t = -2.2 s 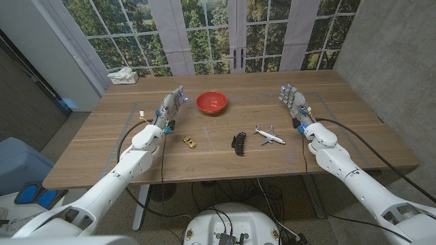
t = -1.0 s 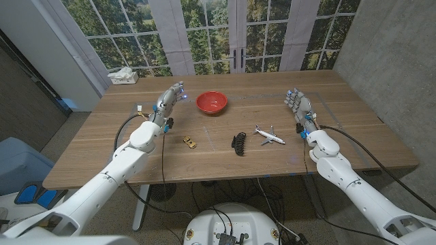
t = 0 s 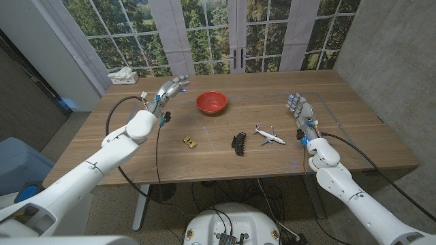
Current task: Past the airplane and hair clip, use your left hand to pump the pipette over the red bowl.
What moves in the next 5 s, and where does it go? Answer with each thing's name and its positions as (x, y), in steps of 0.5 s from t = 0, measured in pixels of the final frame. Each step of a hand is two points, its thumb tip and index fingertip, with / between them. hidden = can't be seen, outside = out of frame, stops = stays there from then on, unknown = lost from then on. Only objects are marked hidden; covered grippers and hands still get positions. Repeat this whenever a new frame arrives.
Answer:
left robot hand: (189, 82)/(187, 76) (193, 83)/(190, 75) (197, 84)/(194, 75) (199, 86)/(198, 76) (200, 89)/(200, 79) (201, 94)/(202, 84) (202, 101)/(204, 91) (199, 105)/(205, 95) (196, 110)/(205, 99) (193, 114)/(205, 104) (193, 117)/(205, 110)
right robot hand: (300, 99)/(298, 93) (301, 101)/(299, 95) (301, 102)/(300, 96) (302, 104)/(300, 98) (302, 107)/(300, 101) (301, 109)/(300, 104) stops

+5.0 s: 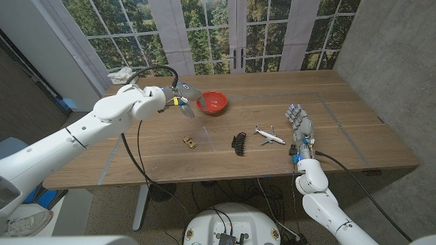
left robot hand: (193, 117)/(205, 110) (196, 120)/(207, 113) (197, 123)/(208, 116) (198, 125)/(208, 117) (198, 127)/(208, 120) (199, 130)/(209, 124) (200, 131)/(209, 126) stops

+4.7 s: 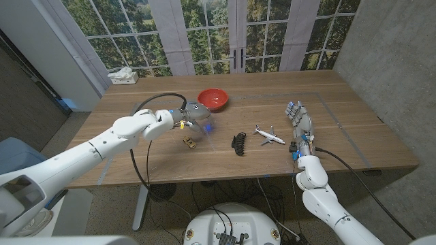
clear plastic pipette: (209, 138) (209, 138) (209, 138) (209, 138) (209, 138) (209, 138) (210, 135) (213, 127) (214, 122) (214, 118) (216, 114)
left robot hand: (200, 132)/(211, 124) (202, 133)/(210, 127) (202, 133)/(210, 128) (203, 133)/(209, 128) (204, 133)/(208, 129) (204, 132)/(208, 130) (205, 128)/(208, 127) (206, 121)/(210, 119) (206, 115)/(210, 113) (207, 110)/(210, 108) (209, 106)/(212, 104)
right robot hand: (300, 108)/(299, 102) (301, 109)/(300, 103) (301, 108)/(300, 102) (301, 107)/(299, 101) (300, 106)/(299, 100) (301, 106)/(300, 100) (301, 106)/(300, 100) (299, 107)/(299, 101) (297, 107)/(297, 101) (294, 106)/(291, 100) (288, 104)/(284, 100)

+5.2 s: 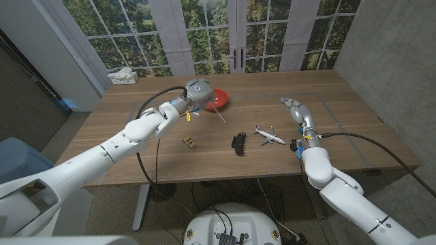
clear plastic pipette: (217, 112) (219, 109) (220, 106) (222, 104) (224, 102) (226, 101) (228, 101) (229, 101) stops
left robot hand: (210, 105)/(213, 102) (212, 102)/(215, 99) (213, 98)/(217, 96) (215, 96)/(218, 93) (217, 94)/(221, 91) (220, 93)/(223, 91) (222, 93)/(226, 91) (224, 93)/(227, 91) stops
right robot hand: (285, 103)/(281, 99) (278, 103)/(275, 99) (271, 102)/(268, 98) (264, 102)/(262, 98) (259, 102)/(257, 98) (254, 105)/(253, 99) (248, 106)/(249, 99) (244, 106)/(245, 98) (239, 105)/(241, 96) (234, 104)/(237, 95) (229, 103)/(233, 94)

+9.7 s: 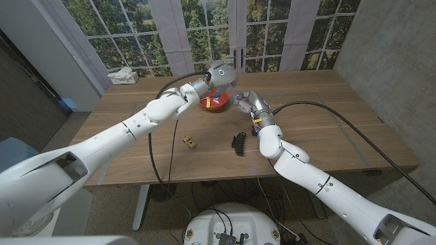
clear plastic pipette: (234, 99) (234, 99) (235, 99) (235, 99) (235, 98) (234, 94) (237, 91) (241, 87) (245, 84) (245, 81) (242, 78)
left robot hand: (225, 91)/(234, 86) (225, 91)/(234, 86) (226, 88)/(237, 80) (227, 86)/(239, 75) (228, 82)/(240, 68) (228, 74)/(234, 59) (224, 71)/(226, 56) (221, 69)/(218, 55) (221, 67)/(216, 59) (223, 66)/(220, 61) (227, 68)/(225, 64)
right robot hand: (234, 101)/(235, 98) (235, 101)/(236, 97) (236, 101)/(236, 97) (236, 101)/(237, 97) (237, 101)/(238, 97) (239, 100)/(239, 96) (242, 98)/(242, 94) (245, 97)/(246, 92) (248, 94)/(248, 89) (248, 91)/(248, 86) (246, 90)/(247, 84)

